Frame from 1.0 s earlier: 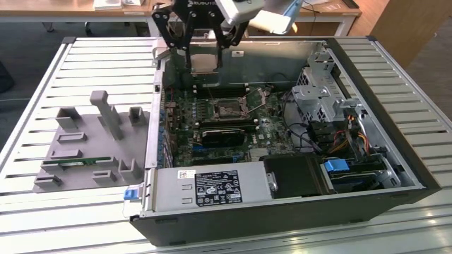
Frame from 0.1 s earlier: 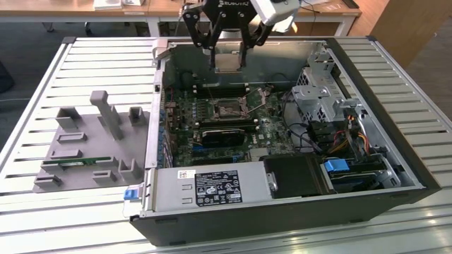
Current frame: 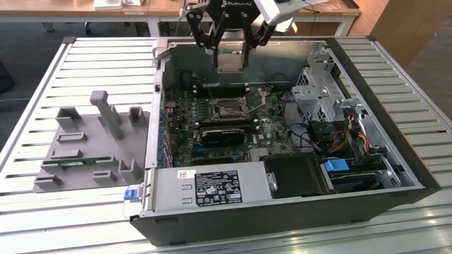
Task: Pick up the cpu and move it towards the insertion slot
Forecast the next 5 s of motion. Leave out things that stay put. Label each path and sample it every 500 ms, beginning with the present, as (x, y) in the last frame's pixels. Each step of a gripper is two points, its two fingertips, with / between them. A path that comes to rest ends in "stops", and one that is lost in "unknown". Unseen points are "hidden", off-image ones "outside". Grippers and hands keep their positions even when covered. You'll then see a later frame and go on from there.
silver square CPU: (230, 63) (235, 61) (237, 58) (235, 54) (236, 54) (236, 52) (235, 49) (236, 49) (238, 48) (239, 48) (241, 47)
gripper: (243, 64)/(218, 64) (249, 63)/(225, 63) (249, 59)/(225, 59) (248, 56)/(224, 56) (248, 55)/(225, 56) (248, 54)/(225, 55) (247, 51)/(225, 52) (247, 50)/(225, 51) (248, 50)/(227, 51) (250, 49)/(229, 50) (252, 49)/(231, 50)

